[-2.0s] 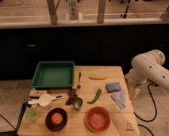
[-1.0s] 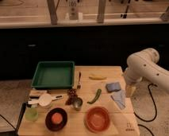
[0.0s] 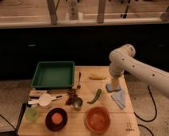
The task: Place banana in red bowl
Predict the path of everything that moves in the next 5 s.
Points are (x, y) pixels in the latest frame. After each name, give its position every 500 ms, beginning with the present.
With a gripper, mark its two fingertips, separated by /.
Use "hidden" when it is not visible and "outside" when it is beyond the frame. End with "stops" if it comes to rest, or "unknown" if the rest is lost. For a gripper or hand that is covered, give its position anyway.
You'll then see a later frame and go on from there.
robot's right gripper: (114, 89)/(110, 72) (111, 88)/(107, 72) (108, 87)/(105, 71) (106, 86)/(103, 71) (106, 86)/(102, 71) (105, 85)/(101, 72) (104, 85)/(100, 72) (102, 86)/(99, 73) (101, 85)/(97, 73) (101, 86)/(98, 74) (101, 84)/(98, 77)

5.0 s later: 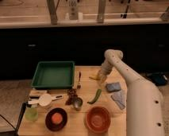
yellow banana: (97, 78) (98, 80) (99, 79) (101, 80) (102, 82) (102, 84) (103, 87) (104, 91) (104, 97) (105, 103) (104, 108)
robot's right gripper: (101, 84)/(98, 77) (100, 80)/(100, 79) (101, 79)/(100, 78) (102, 80)/(101, 78) (103, 82)/(103, 81) (105, 85)/(104, 83) (105, 87)/(104, 85) (106, 91)/(105, 90) (107, 96)/(106, 94) (107, 101)/(106, 100) (107, 106)/(106, 105)

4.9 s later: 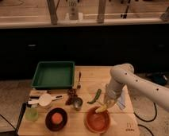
yellow banana: (104, 108) (104, 110) (103, 112) (103, 113) (102, 114) (102, 115) (101, 113) (104, 115) (104, 117) (101, 120) (101, 120)
robot's right gripper: (108, 106)/(106, 105) (107, 109)/(106, 107) (107, 110)/(106, 109) (107, 112)/(105, 109) (108, 113)/(104, 109) (109, 116)/(102, 108) (110, 117)/(101, 107) (110, 117)/(102, 108) (112, 119)/(100, 106) (116, 120)/(100, 104) (118, 120)/(102, 104)

